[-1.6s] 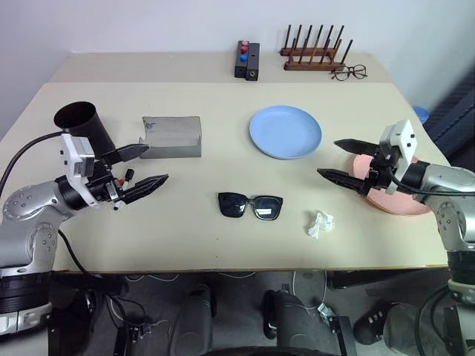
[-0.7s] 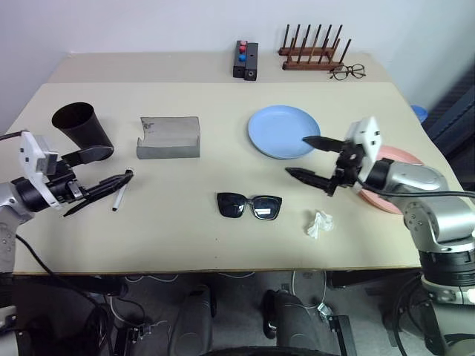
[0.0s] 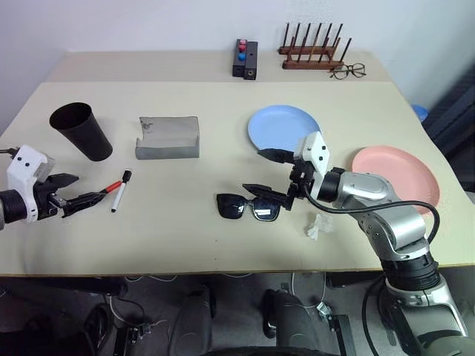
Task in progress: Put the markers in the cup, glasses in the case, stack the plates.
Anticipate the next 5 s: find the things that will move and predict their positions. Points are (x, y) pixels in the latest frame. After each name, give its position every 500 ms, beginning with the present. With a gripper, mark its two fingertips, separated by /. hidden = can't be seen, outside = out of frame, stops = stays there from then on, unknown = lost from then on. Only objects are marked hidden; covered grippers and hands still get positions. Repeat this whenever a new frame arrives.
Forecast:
black marker with red cap: (94, 198) (94, 198) (93, 198) (91, 199) (78, 210) (67, 219) (64, 218) (69, 210) (77, 171) (61, 76) (29, 65)
left gripper: (79, 178)/(106, 194) (82, 185)/(104, 203) (86, 191)/(101, 208) (91, 196)/(95, 200) (72, 206)/(90, 213) (59, 212)/(88, 223) (71, 205)/(91, 219) (76, 202)/(81, 206) (79, 162)/(84, 167) (59, 67)/(65, 72) (25, 57)/(32, 59)
right gripper: (257, 152)/(242, 185) (263, 151)/(247, 184) (269, 150)/(252, 182) (272, 148)/(255, 179) (271, 149)/(254, 181) (270, 150)/(253, 182) (270, 150)/(254, 182) (273, 152)/(256, 183) (277, 153)/(263, 185) (280, 122)/(264, 156) (286, 117)/(266, 148)

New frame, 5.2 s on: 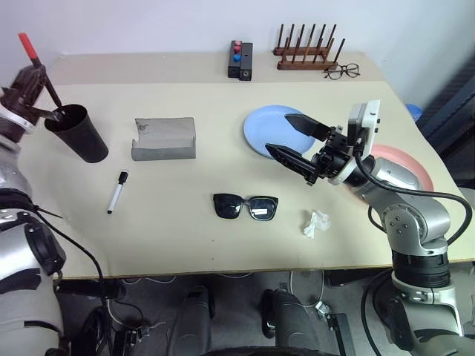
black marker with red cap: (42, 73) (87, 133) (87, 133) (87, 133) (87, 133) (87, 133) (91, 132) stops
white marker with black cap: (117, 192) (117, 192) (117, 192) (117, 192) (117, 192) (117, 192) (118, 190) (113, 162) (77, 87) (33, 54) (22, 68)
left gripper: (36, 65)/(45, 67) (22, 78)/(63, 82) (68, 118)/(103, 123) (114, 157)/(142, 164) (110, 167)/(140, 175) (108, 180)/(139, 190) (114, 184)/(127, 190) (111, 162)/(118, 165) (77, 91)/(84, 93) (32, 58)/(41, 58) (21, 72)/(29, 71)
right gripper: (284, 116)/(265, 145) (285, 115)/(266, 145) (287, 122)/(270, 154) (289, 130)/(275, 162) (289, 130)/(272, 161) (290, 131)/(273, 162) (290, 131)/(273, 162) (291, 129)/(273, 160) (289, 126)/(272, 157) (290, 121)/(272, 151) (291, 118)/(273, 148)

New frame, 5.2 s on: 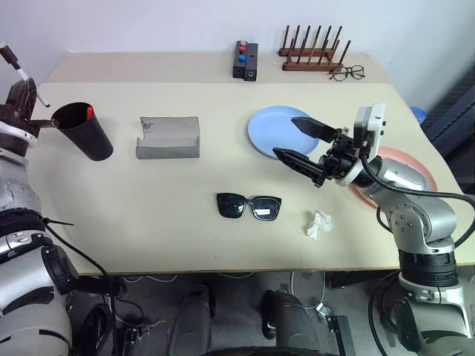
white marker with black cap: (25, 74) (42, 96) hidden hidden hidden hidden hidden hidden hidden hidden hidden
gray glasses case: (169, 138) (169, 138) (169, 138) (169, 138) (169, 138) (169, 138) (164, 142) (171, 154) (160, 197) (161, 211) (163, 218)
left gripper: (25, 79)/(33, 79) (42, 102)/(50, 101) (45, 102)/(73, 102) (57, 83)/(94, 90) (160, 115)/(180, 139) (168, 139)/(184, 162) (174, 152)/(179, 156) (177, 163)/(183, 168) (160, 210)/(165, 218) (162, 226)/(167, 234) (165, 231)/(167, 244)
right gripper: (291, 119)/(272, 149) (291, 118)/(272, 148) (291, 118)/(272, 148) (291, 119)/(272, 150) (312, 129)/(292, 156) (318, 129)/(295, 157) (316, 128)/(295, 156) (312, 128)/(291, 156) (299, 155)/(289, 193) (295, 159)/(288, 199) (295, 156)/(286, 197)

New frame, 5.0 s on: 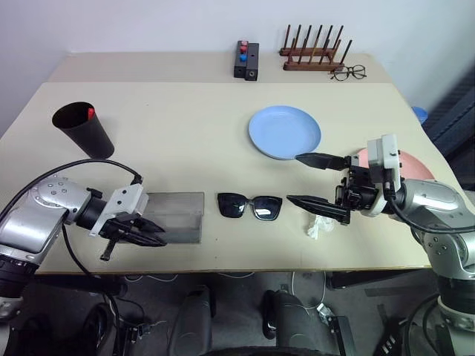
black sunglasses: (249, 206) (249, 206) (249, 206) (252, 206) (255, 206) (253, 188) (203, 157) (177, 167) (169, 198) (163, 223) (160, 230)
left gripper: (165, 231)/(167, 244) (181, 195)/(176, 232) (250, 177)/(241, 208) (255, 190)/(250, 211) (258, 200)/(256, 209) (255, 184)/(255, 191) (208, 151)/(209, 157) (182, 161)/(184, 168) (175, 192)/(176, 199) (169, 219)/(170, 225) (166, 227)/(167, 235)
right gripper: (295, 156)/(286, 197) (295, 156)/(286, 195) (317, 163)/(306, 196) (327, 171)/(313, 203) (332, 167)/(315, 198) (330, 161)/(312, 193) (326, 159)/(309, 191) (318, 163)/(305, 198) (307, 169)/(299, 209) (298, 174)/(294, 217) (298, 170)/(292, 213)

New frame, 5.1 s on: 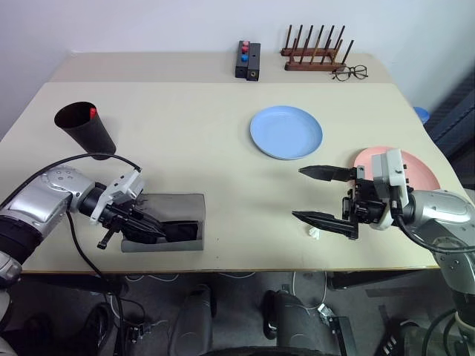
gray glasses case: (163, 223) (163, 223) (163, 223) (163, 224) (164, 229) (165, 231) (165, 235) (165, 231) (165, 229) (163, 235) (163, 239)
left gripper: (165, 229)/(166, 237) (172, 221)/(166, 241) (177, 209)/(166, 237) (169, 194)/(166, 205) (166, 194)/(167, 197) (168, 200)/(169, 203) (170, 214)/(170, 218) (174, 211)/(174, 215) (167, 200)/(168, 203) (161, 209)/(161, 212) (161, 224)/(161, 228)
right gripper: (298, 170)/(292, 212) (298, 168)/(290, 211) (296, 165)/(288, 208) (294, 162)/(283, 202) (293, 160)/(282, 199) stops

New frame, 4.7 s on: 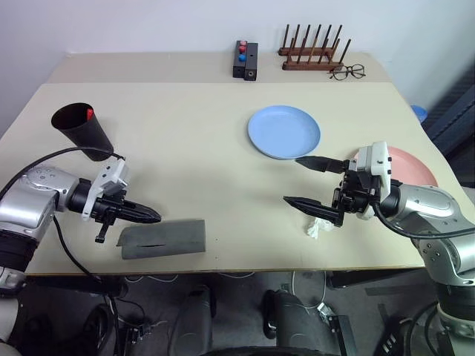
pink plate: (396, 180) (396, 180) (396, 180) (396, 180) (396, 180) (358, 148) (321, 116) (284, 115) (280, 129) stops
crumpled white tissue: (321, 224) (321, 224) (321, 224) (321, 224) (321, 224) (319, 223) (318, 223) (318, 222) (318, 222) (318, 222) (304, 173)
left gripper: (160, 217)/(160, 220) (162, 229)/(161, 233) (173, 196)/(173, 210) (184, 163)/(185, 187) (193, 140)/(194, 172) (188, 137)/(192, 169) (182, 135)/(189, 167) (173, 137)/(181, 168) (174, 136)/(183, 168) (181, 145)/(187, 177) (183, 142)/(189, 174)
right gripper: (295, 159)/(284, 197) (295, 159)/(284, 197) (326, 169)/(310, 200) (357, 179)/(335, 203) (381, 185)/(355, 203) (343, 159)/(326, 172) (306, 133)/(297, 141) (272, 131)/(269, 136) (273, 99)/(250, 122) (318, 185)/(309, 214) (301, 152)/(295, 169)

